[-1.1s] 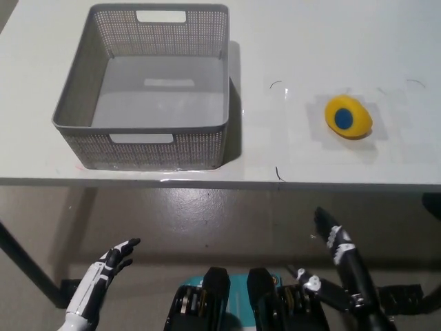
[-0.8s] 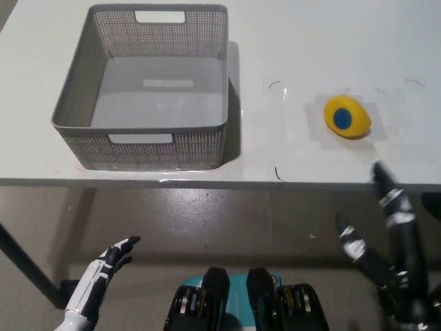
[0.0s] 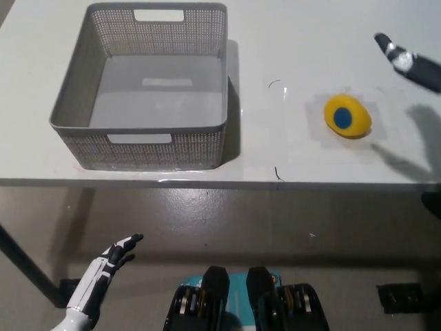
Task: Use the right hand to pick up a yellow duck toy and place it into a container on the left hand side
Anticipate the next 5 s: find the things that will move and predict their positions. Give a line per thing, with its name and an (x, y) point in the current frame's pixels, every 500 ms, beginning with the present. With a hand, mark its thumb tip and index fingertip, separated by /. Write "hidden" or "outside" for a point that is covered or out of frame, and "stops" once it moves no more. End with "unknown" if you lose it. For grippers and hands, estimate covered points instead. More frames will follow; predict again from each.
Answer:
yellow rubber duck: (349, 116) (349, 116) (349, 116) (349, 116) (349, 116) (349, 117) (346, 119) (345, 102) (344, 85) (325, 45) (261, 1)
left robot hand: (134, 256)/(143, 236) (134, 268)/(143, 248) (136, 265)/(145, 246) (136, 268)/(145, 249) (135, 277)/(144, 257) (135, 283)/(144, 264) (135, 283)/(145, 265) (136, 283)/(146, 265) (135, 279)/(147, 261) stops
right robot hand: (376, 34)/(438, 0) (344, 28)/(369, 0) (338, 71)/(358, 23) (340, 89)/(358, 44) (342, 112)/(354, 74) (334, 141)/(356, 101) (331, 141)/(354, 102) (348, 125)/(362, 93) (347, 108)/(361, 80) (327, 69)/(344, 42) (263, 21)/(285, 0)

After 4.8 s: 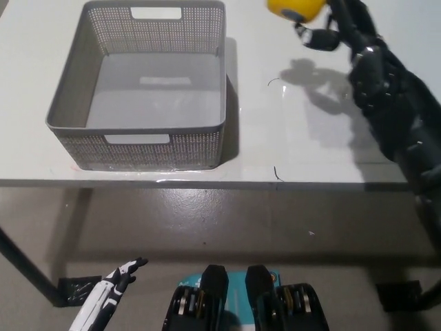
yellow rubber duck: (296, 1) (210, 2) (147, 13) (154, 29) (205, 80) (193, 67) (194, 74) (192, 73) (194, 78) (194, 74) (194, 74)
left robot hand: (136, 278)/(148, 260) (137, 278)/(149, 261) (141, 274)/(154, 257) (144, 265)/(157, 249) (145, 261)/(158, 246) (145, 261)/(159, 246) (144, 266)/(158, 250) (138, 257)/(151, 240) (135, 246)/(146, 229) (134, 253)/(145, 236) (139, 263)/(150, 246)
right robot hand: (296, 26)/(319, 0) (216, 21)/(234, 1) (155, 40)/(168, 3) (148, 50)/(170, 2) (167, 51)/(206, 0) (205, 12)/(258, 0) (274, 81)/(317, 6) (297, 200)/(347, 135) (310, 259)/(359, 206) (313, 262)/(361, 219) (310, 265)/(358, 221)

